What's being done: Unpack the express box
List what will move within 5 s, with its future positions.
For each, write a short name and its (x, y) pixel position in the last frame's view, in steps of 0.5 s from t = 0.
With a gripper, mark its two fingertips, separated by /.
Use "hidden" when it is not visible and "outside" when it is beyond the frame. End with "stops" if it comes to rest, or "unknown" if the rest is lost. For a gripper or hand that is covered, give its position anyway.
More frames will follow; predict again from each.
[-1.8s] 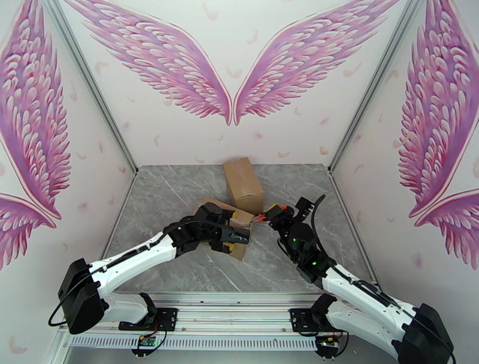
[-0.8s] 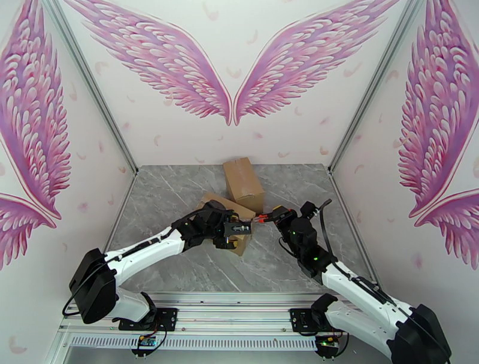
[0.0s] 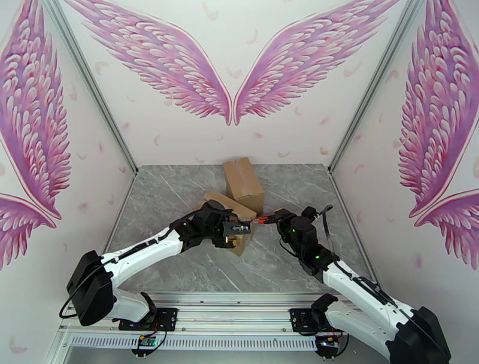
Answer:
brown taped cardboard box: (226, 223) (225, 223) (227, 222) (231, 219) (236, 216) (240, 216) (246, 214) (254, 213) (263, 216) (260, 221) (260, 224)
brown taped cardboard box: (244, 187) (244, 187) (244, 187) (245, 186) (248, 184) (251, 183) (254, 181) (257, 178) stops
left gripper: (236, 216)/(235, 244) (237, 214)/(236, 245) (238, 215)/(239, 243) (237, 213)/(241, 240) (235, 210)/(240, 237) (236, 209)/(234, 237) (240, 207)/(235, 234) (244, 203)/(242, 228) (246, 203)/(244, 227) (240, 196)/(244, 222) (231, 191)/(244, 217)

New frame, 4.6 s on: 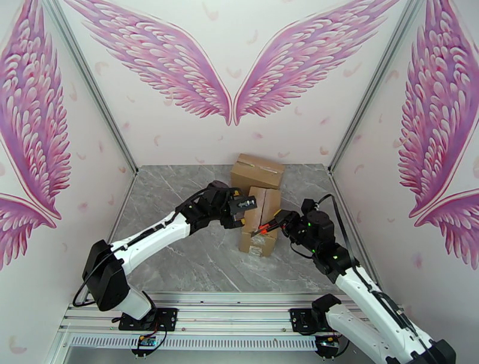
brown taped cardboard box: (260, 222) (260, 225) (260, 225) (253, 224) (244, 223) (236, 222) (231, 225) (227, 227) (224, 225) (219, 217) (219, 218)
red utility knife: (269, 226) (276, 222) (293, 212) (280, 204) (259, 196) (239, 189) (263, 192) (271, 203) (257, 214) (245, 188) (266, 206)
left gripper: (238, 194)/(244, 221) (230, 190)/(244, 216) (231, 193)/(246, 219) (220, 192)/(237, 212) (206, 191)/(225, 204) (192, 189)/(213, 195) (191, 197)/(207, 200) (195, 206)/(207, 207) (202, 217)/(212, 219) (195, 228)/(207, 231) (187, 200)/(198, 201)
right gripper: (269, 223)/(271, 228) (276, 218)/(279, 222) (291, 209)/(295, 212) (278, 202)/(282, 204) (257, 196)/(262, 197) (237, 189)/(242, 189) (260, 194)/(266, 194) (268, 204)/(274, 204) (254, 213)/(260, 213) (242, 188)/(249, 188) (263, 204)/(269, 204)

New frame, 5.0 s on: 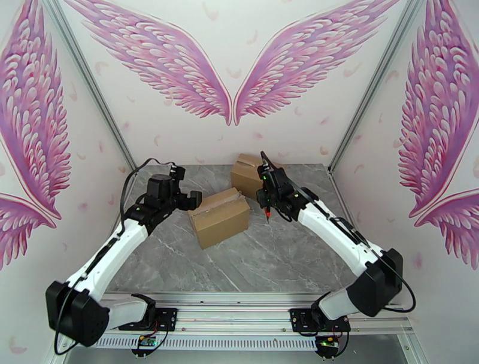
red utility knife: (266, 206) (246, 216) (243, 212) (240, 207) (237, 203) (237, 198) (233, 190) (252, 187) (266, 196) (267, 204) (266, 204)
left gripper: (187, 200)/(198, 201) (195, 204)/(206, 205) (193, 205)/(204, 207) (191, 206)/(203, 208) (191, 209)/(202, 211) (201, 215)/(213, 219) (222, 230)/(233, 237) (216, 216)/(229, 240) (222, 210)/(228, 243) (229, 211)/(228, 243) (230, 212)/(230, 242)
right gripper: (263, 204)/(269, 204) (243, 215)/(249, 215) (240, 210)/(246, 210) (237, 205)/(243, 205) (234, 201)/(240, 201) (235, 197)/(241, 197) (231, 190)/(236, 190) (251, 186)/(255, 188) (265, 193)/(268, 198) (266, 201)/(268, 206) (266, 201)/(268, 207)

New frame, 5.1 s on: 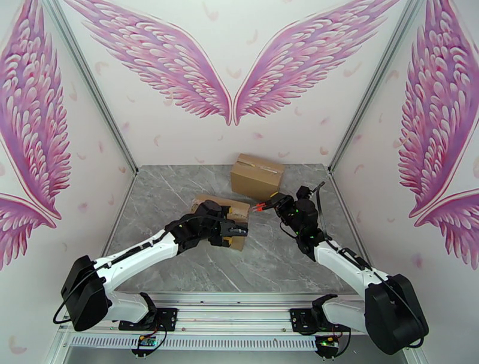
red utility knife: (266, 204) (265, 204) (264, 204) (262, 206) (263, 204) (262, 198) stops
left gripper: (231, 212)/(231, 242) (230, 211)/(231, 240) (228, 209)/(232, 237) (226, 207)/(231, 234) (222, 205)/(228, 233) (220, 207)/(226, 235) stops
right gripper: (266, 201)/(268, 207) (265, 201)/(267, 207) (264, 201)/(266, 207) (262, 203)/(264, 209) (263, 201)/(265, 206) (262, 195)/(263, 201) stops

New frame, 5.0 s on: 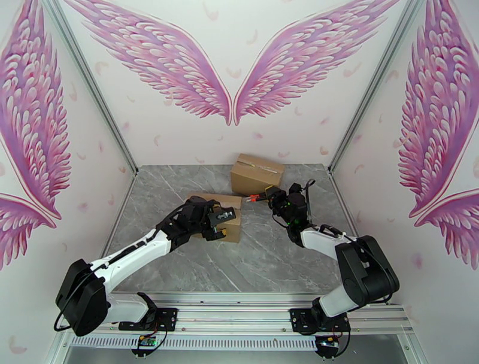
left gripper: (218, 205)/(226, 233) (182, 181)/(208, 195) (183, 198)/(195, 198) (187, 201)/(199, 202) (188, 202)/(200, 203) (189, 202)/(201, 204) stops

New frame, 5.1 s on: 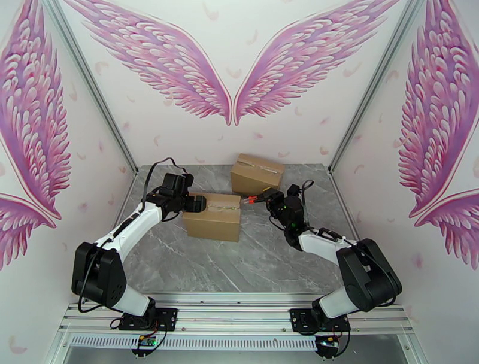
brown taped cardboard box: (212, 217) (213, 218) (210, 219) (209, 221) (208, 220) (207, 218) (207, 216) (207, 216) (209, 215) (221, 216) (231, 216)
red utility knife: (258, 198) (255, 201) (252, 202) (251, 203) (249, 203) (248, 203) (248, 203) (247, 204) (247, 207) (263, 205) (283, 205)
left gripper: (192, 204)/(203, 205) (194, 204)/(205, 206) (189, 194)/(208, 207) (228, 211)/(229, 244) (231, 210)/(228, 238) (228, 204)/(228, 235) (226, 201)/(230, 232) (225, 200)/(229, 230) (225, 199)/(228, 228) (224, 199)/(228, 228) (225, 203)/(228, 232)
right gripper: (258, 195)/(260, 201) (254, 198)/(256, 203) (251, 199)/(253, 204) (250, 200)/(251, 205) (249, 200)/(251, 205) (247, 200)/(249, 205) (247, 200)/(249, 205) (247, 201)/(249, 207) (246, 204)/(248, 209) (262, 202)/(264, 207) (283, 202)/(284, 207)

